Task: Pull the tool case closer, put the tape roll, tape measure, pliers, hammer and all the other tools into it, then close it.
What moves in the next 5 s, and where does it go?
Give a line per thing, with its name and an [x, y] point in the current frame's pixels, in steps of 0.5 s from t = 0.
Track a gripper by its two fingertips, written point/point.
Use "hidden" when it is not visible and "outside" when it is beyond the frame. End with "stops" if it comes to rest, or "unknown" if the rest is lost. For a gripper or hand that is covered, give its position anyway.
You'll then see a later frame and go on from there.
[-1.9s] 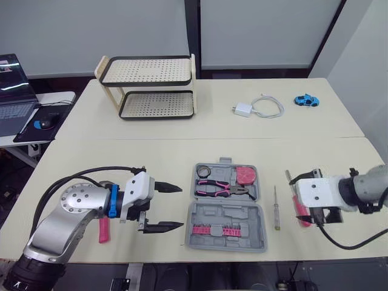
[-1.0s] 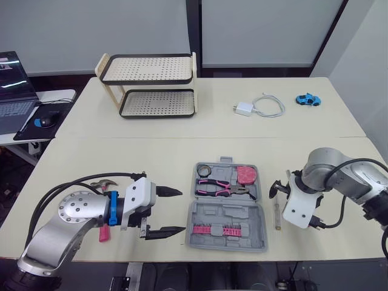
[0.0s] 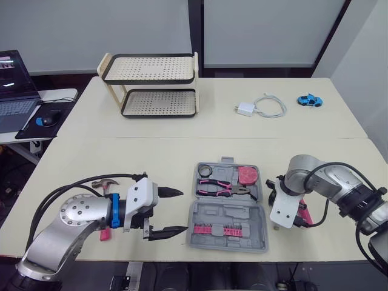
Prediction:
clear tester screwdriver: [276, 210] [282, 212] [282, 210] [281, 207] [277, 200] [275, 202] [275, 202] [275, 200] [277, 195] [273, 192] [246, 201]
left gripper: [184, 193]/[189, 227] [187, 195]/[191, 231] [190, 192]/[192, 229] [194, 187]/[194, 226] [201, 183]/[200, 222] [202, 182]/[202, 221] [202, 181]/[202, 220] [199, 181]/[199, 219] [192, 183]/[192, 219] [180, 188]/[179, 223] [169, 196]/[165, 231]
right gripper: [270, 204]/[281, 207] [279, 209]/[283, 210] [280, 209]/[281, 211] [280, 207]/[279, 209] [276, 198]/[273, 200] [272, 191]/[269, 194] [278, 196]/[267, 202] [280, 197]/[268, 204] [279, 192]/[272, 197] [274, 191]/[271, 194] [249, 200]/[247, 204]

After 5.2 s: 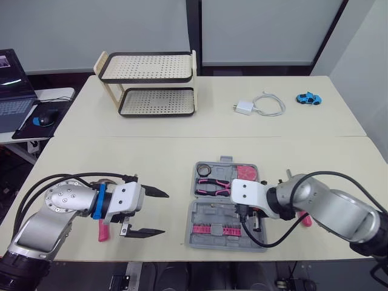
clear tester screwdriver: [233, 206] [222, 206] [218, 207] stops
left gripper: [169, 196]/[166, 232] [172, 196]/[169, 232] [175, 196]/[170, 232] [176, 197]/[172, 233] [177, 199]/[173, 235] [178, 199]/[174, 234] [178, 199]/[174, 234] [134, 198]/[138, 228] [61, 197]/[77, 218] [47, 202]/[65, 219] [45, 206]/[65, 223]
right gripper: [236, 204]/[236, 208] [224, 205]/[224, 209] [221, 206]/[220, 209] [220, 206]/[219, 210] [222, 209]/[221, 212] [223, 207]/[222, 211] [225, 206]/[224, 210] [269, 201]/[268, 209] [342, 194]/[340, 208] [361, 183]/[359, 209] [368, 178]/[365, 212]

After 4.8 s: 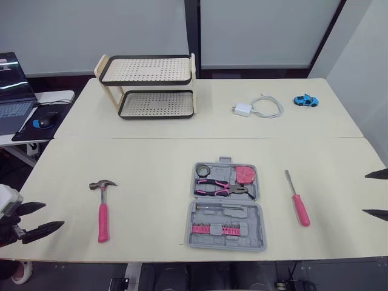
pink-handled claw hammer: [104, 210] [104, 210] [104, 210] [104, 210] [104, 210] [107, 207] [107, 210] [132, 205] [183, 209] [221, 213] [227, 217]
left gripper: [47, 205]/[65, 222] [43, 209]/[65, 224] [49, 211]/[75, 217] [56, 213]/[84, 210] [87, 199]/[110, 193] [101, 194]/[118, 189] [111, 194]/[117, 194] [149, 193]/[151, 196] [202, 206]/[203, 211] [237, 213]/[238, 217] [241, 216]/[241, 221]
right gripper: [364, 176]/[362, 210] [374, 180]/[370, 215] [312, 167]/[314, 203] [250, 155]/[258, 192] [243, 154]/[249, 190] [244, 155]/[251, 191] [252, 159]/[257, 196] [268, 171]/[273, 209] [286, 187]/[289, 226] [295, 193]/[294, 231] [297, 193]/[295, 229]

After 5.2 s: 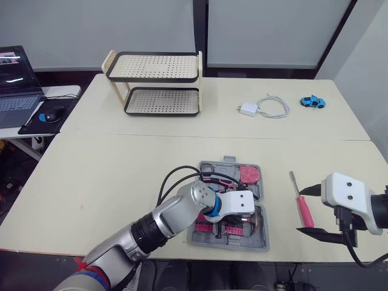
left gripper: [242, 218]/[242, 222] [245, 221]/[245, 224] [237, 219]/[237, 222] [224, 214]/[224, 217] [224, 215]/[224, 218] [224, 216]/[224, 219] [201, 192]/[201, 195] [153, 188]/[154, 191] [139, 188]/[142, 197] [134, 188]/[141, 205] [129, 187]/[139, 213]
right gripper: [298, 193]/[296, 229] [298, 193]/[296, 229] [295, 191]/[292, 226] [291, 188]/[288, 223] [290, 189]/[286, 224] [289, 188]/[285, 222] [292, 178]/[283, 210] [330, 177]/[312, 204] [344, 179]/[328, 206] [350, 180]/[339, 210] [356, 182]/[349, 215]

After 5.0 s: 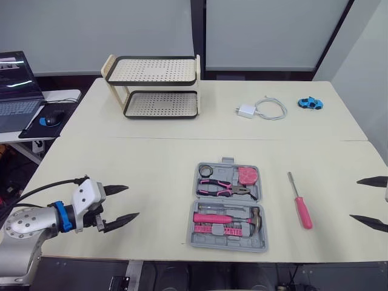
pink-handled screwdriver: [298, 201] [298, 201] [296, 201] [293, 202] [288, 203] [283, 207] [281, 207] stops
left gripper: [129, 187]/[139, 213] [165, 184]/[170, 215] [177, 183]/[180, 215] [183, 182]/[185, 215] [188, 181]/[189, 215] [187, 183]/[188, 217] [187, 185]/[188, 219] [187, 184]/[189, 217] [181, 188]/[182, 221] [178, 193]/[179, 227] [181, 195]/[182, 230]
right gripper: [356, 182]/[349, 215] [328, 188]/[310, 205] [313, 192]/[297, 202] [302, 195]/[291, 201] [290, 199]/[283, 202] [285, 204]/[278, 206] [282, 203]/[275, 206] [277, 197]/[269, 196] [283, 189]/[287, 206] [282, 190]/[299, 212] [271, 199]/[291, 208]

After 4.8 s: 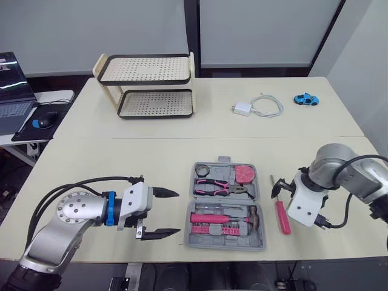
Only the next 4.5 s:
pink-handled screwdriver: [279, 208] [279, 208] [286, 207] [294, 207] [303, 206] [291, 203] stops
left gripper: [179, 195]/[181, 230] [182, 195]/[185, 229] [186, 193]/[188, 228] [189, 192]/[191, 228] [193, 190]/[194, 227] [200, 187]/[201, 224] stops
right gripper: [272, 198]/[294, 209] [271, 201]/[287, 207] [279, 202]/[289, 207] [290, 203]/[293, 206] [300, 203]/[297, 206] [290, 196]/[285, 199] [295, 195]/[284, 199] [300, 195]/[283, 202] [295, 196]/[278, 202] [292, 197]/[281, 200]

